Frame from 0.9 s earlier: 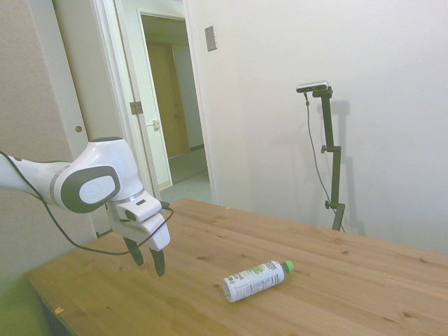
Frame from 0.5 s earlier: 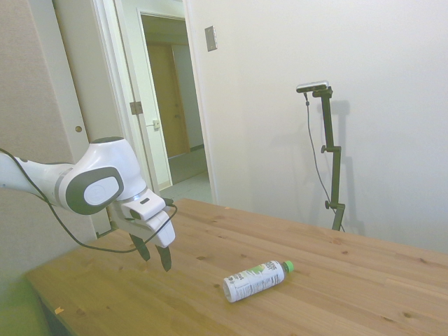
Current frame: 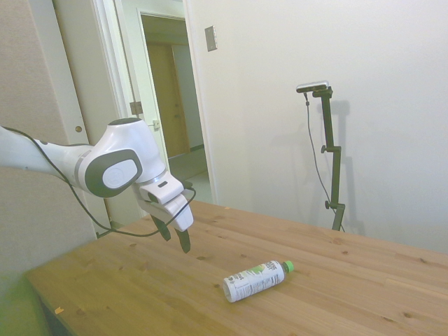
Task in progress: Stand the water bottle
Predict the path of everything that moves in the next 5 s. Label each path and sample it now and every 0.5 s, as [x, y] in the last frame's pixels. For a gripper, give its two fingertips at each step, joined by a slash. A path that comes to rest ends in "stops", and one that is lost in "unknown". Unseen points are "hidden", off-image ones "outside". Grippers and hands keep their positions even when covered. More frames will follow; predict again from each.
white-labelled water bottle with green cap: [258, 281] [258, 281] [258, 281] [258, 281] [258, 281] [258, 281] [256, 280] [252, 280] [248, 271] [236, 252] [214, 228]
gripper: [188, 249]/[171, 237] [226, 246]/[209, 234] [259, 253]/[240, 239] [290, 260]/[270, 246] [295, 273]/[275, 258] [291, 277]/[272, 263] [290, 276]/[274, 265] [283, 274]/[276, 269] [279, 257]/[273, 254] [263, 226]/[257, 224] [220, 197]/[216, 197]

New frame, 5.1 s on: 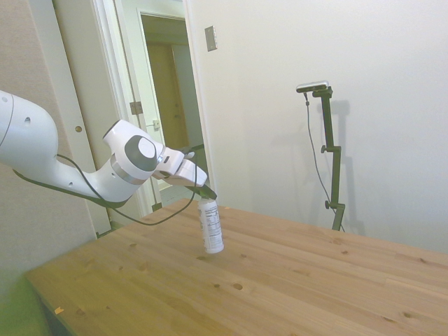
white-labelled water bottle with green cap: [210, 223] [204, 225] [198, 224] [199, 229] stops
gripper: [215, 196]/[211, 196] [205, 199]/[201, 199] [200, 198]/[196, 197] [201, 204]/[197, 203] [202, 205]/[198, 203] [203, 206]/[199, 204] [206, 214]/[198, 210] [207, 213]/[194, 207] [197, 207]/[183, 201] [175, 217]/[160, 211] [157, 239]/[141, 234]

